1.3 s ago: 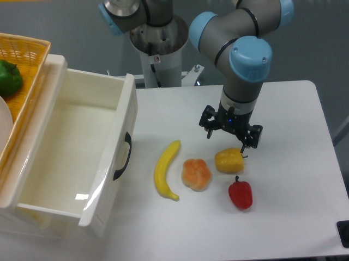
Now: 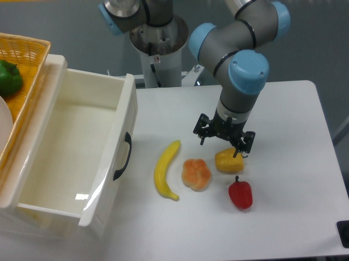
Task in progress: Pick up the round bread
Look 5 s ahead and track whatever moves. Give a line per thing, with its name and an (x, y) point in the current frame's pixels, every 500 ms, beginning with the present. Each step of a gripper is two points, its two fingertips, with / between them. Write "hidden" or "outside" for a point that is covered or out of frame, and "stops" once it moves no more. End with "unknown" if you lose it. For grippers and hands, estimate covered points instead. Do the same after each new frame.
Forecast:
round orange bread roll: (196, 175) (196, 175) (196, 175) (196, 175) (196, 175) (196, 175) (196, 175) (197, 177) (198, 179) (199, 176) (198, 166)
gripper: (235, 153)/(205, 142) (220, 167)/(192, 155) (212, 177)/(186, 164) (210, 181)/(185, 169) (209, 182)/(184, 169) (209, 183)/(184, 170) (208, 185)/(183, 173) (204, 184)/(187, 176) (198, 182)/(196, 181) (203, 182)/(201, 180) (201, 169)/(198, 167)

